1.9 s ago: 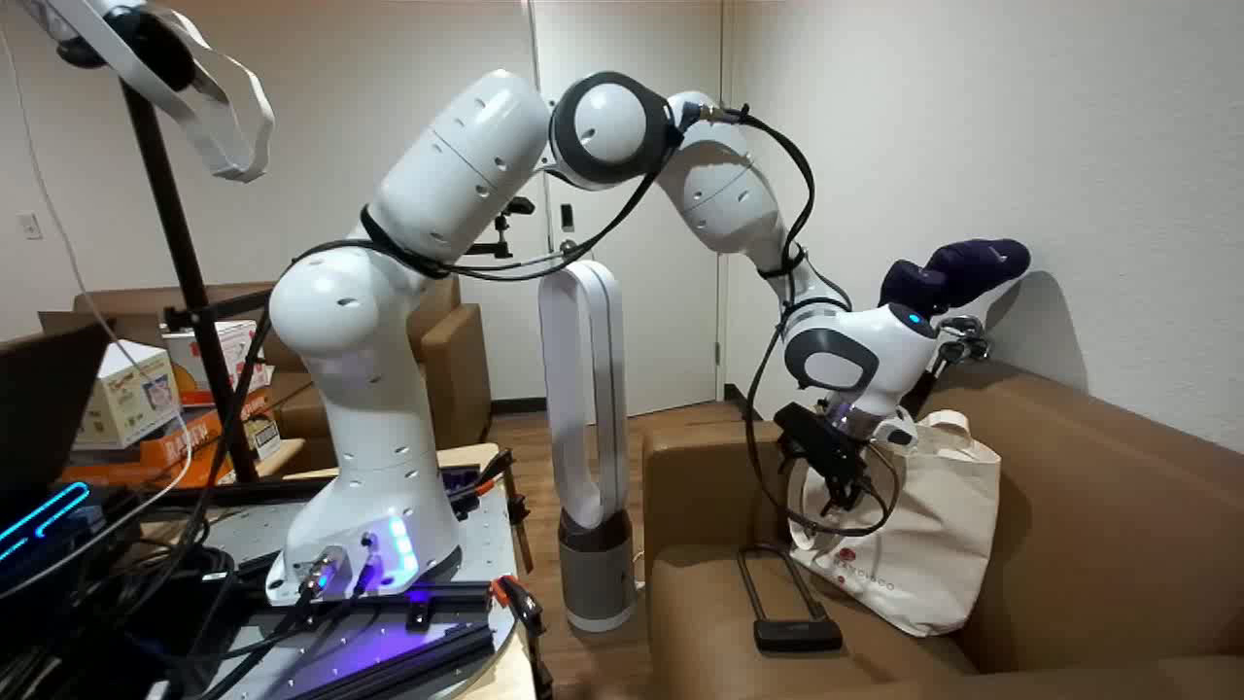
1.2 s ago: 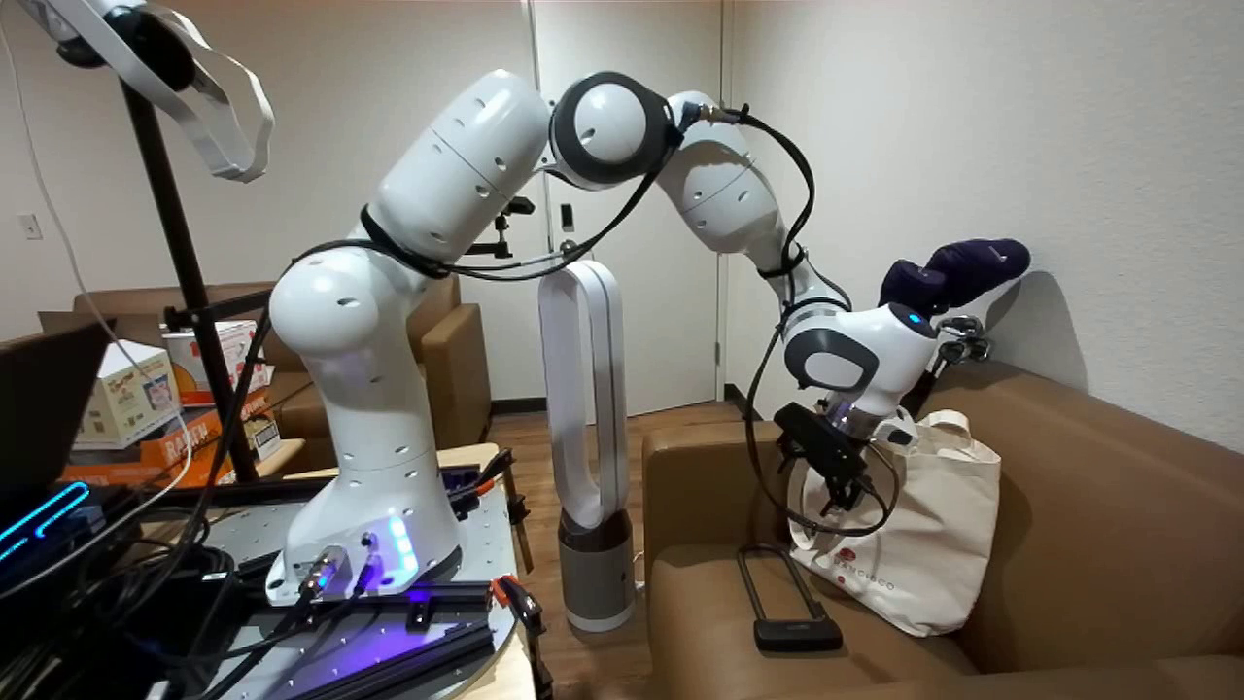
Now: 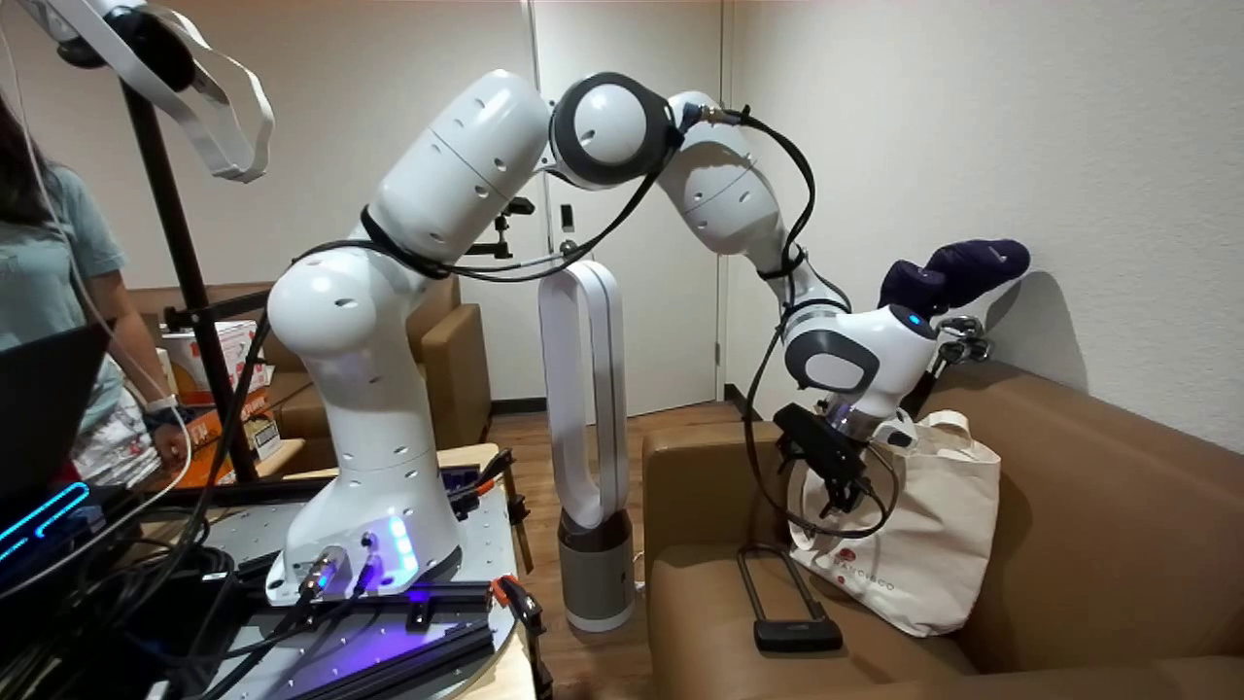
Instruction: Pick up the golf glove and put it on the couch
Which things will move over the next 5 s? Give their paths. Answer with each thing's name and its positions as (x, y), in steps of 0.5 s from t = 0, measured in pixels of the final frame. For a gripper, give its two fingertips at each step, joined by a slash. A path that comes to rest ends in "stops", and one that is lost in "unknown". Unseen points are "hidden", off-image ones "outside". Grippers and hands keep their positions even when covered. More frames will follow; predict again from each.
gripper: (822, 515)/(783, 476) (834, 509)/(794, 472) (855, 436)/(813, 417) (864, 362)/(820, 355) (857, 318)/(811, 317) (870, 300)/(825, 300) (882, 265)/(838, 274) (907, 261)/(863, 277) (915, 285)/(887, 294) (912, 284)/(906, 286) (948, 276)/(943, 277)

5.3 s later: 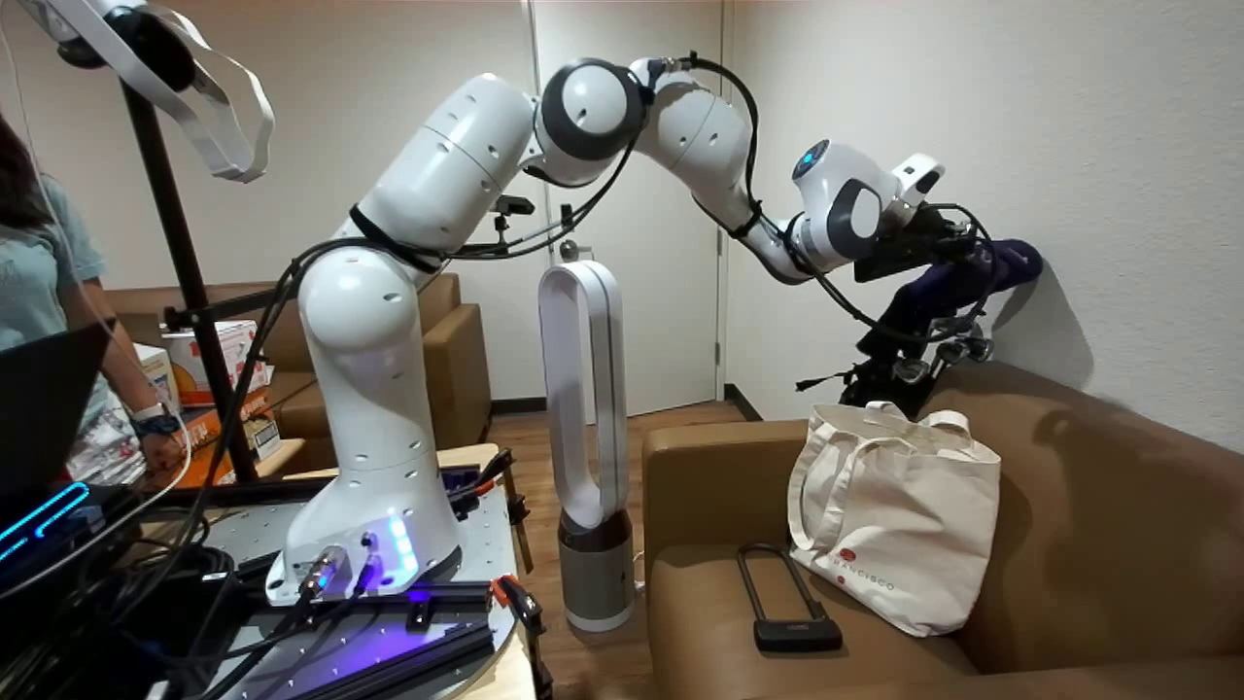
navy golf club head cover: (937, 297) (1010, 277) (960, 402) (916, 455) (848, 548) (806, 573) (799, 589) (809, 595) (813, 624) (811, 645) (812, 644)
gripper: (976, 263)/(972, 264) (1042, 260)/(1037, 261) (962, 364)/(958, 364) (887, 437)/(883, 437) (842, 495)/(839, 494) (829, 526)/(825, 524) (843, 554)/(838, 552) (846, 553)/(842, 551) (849, 631)/(846, 628) (847, 662)/(844, 659) (859, 682)/(853, 672)

